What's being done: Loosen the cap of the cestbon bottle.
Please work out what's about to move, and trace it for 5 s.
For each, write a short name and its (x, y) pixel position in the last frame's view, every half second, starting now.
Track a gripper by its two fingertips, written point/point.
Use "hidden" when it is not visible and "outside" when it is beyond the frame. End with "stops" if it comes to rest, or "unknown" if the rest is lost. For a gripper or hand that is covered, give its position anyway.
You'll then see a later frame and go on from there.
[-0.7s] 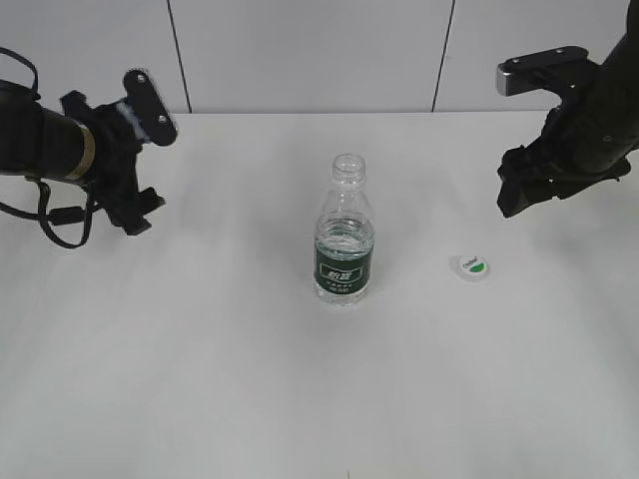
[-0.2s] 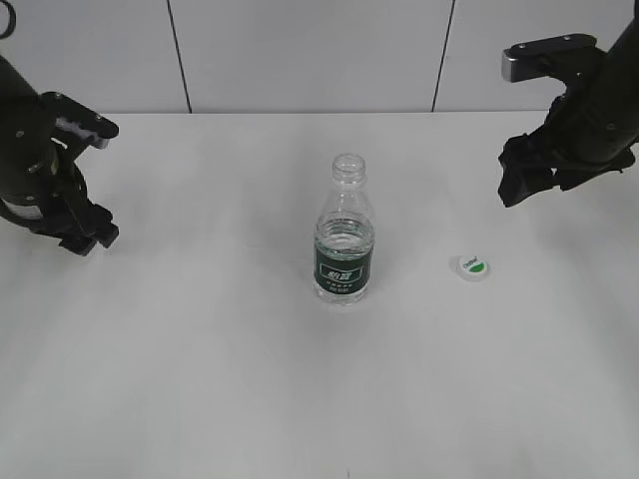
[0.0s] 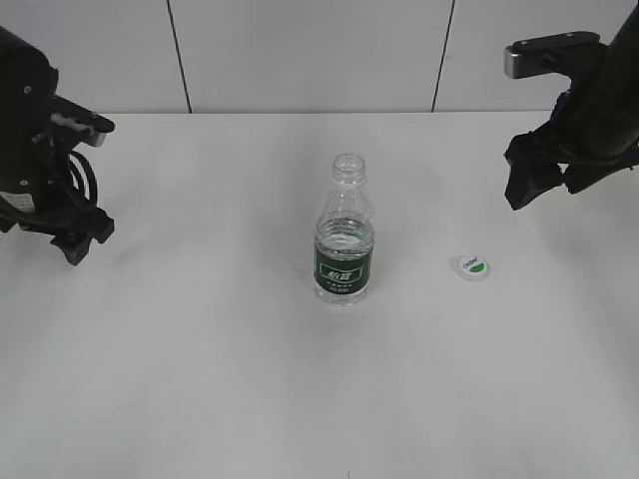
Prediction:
robot's left gripper: (26, 223)/(74, 246) (22, 234)/(73, 254) (6, 240)/(59, 252) outside/(31, 234) outside/(2, 270) outside outside outside stops
robot's right gripper: (517, 204)/(566, 188) (558, 220)/(609, 201) (607, 222)/outside (625, 220)/outside outside outside outside outside outside outside outside

